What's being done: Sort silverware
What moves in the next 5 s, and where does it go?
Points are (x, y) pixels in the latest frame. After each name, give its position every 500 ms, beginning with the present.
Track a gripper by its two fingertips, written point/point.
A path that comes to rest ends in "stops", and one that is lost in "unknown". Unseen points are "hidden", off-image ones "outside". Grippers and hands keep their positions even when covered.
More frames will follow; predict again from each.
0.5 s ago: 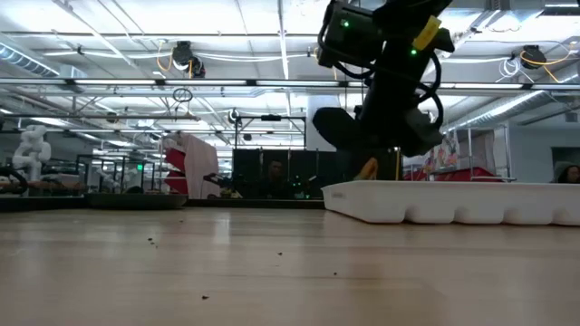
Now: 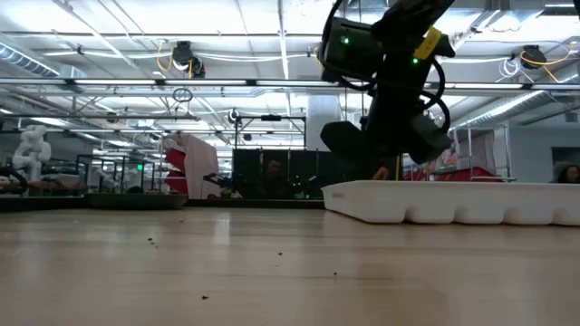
robot's left gripper: outside outside outside outside outside outside outside outside outside (140, 1)/outside (147, 31)/(132, 9)
robot's right gripper: (366, 183)/(366, 183) (365, 193)/(365, 193) (364, 197)/(360, 197) (366, 189)/(354, 187) (376, 75)/(365, 72) outside outside outside outside outside (489, 44)/(486, 46)

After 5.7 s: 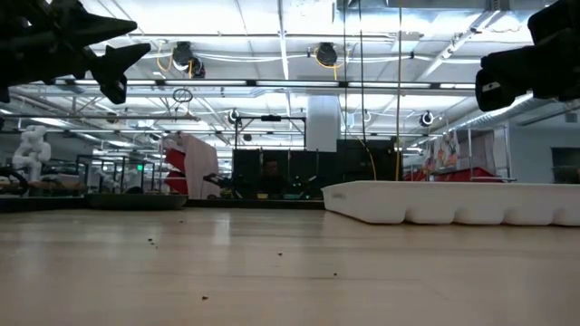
robot's left gripper: (151, 47)/(137, 27) (158, 54)/(150, 36) (159, 65)/(151, 47) (159, 61)/(151, 48) (149, 56)/(134, 48) (148, 43)/(133, 33) stops

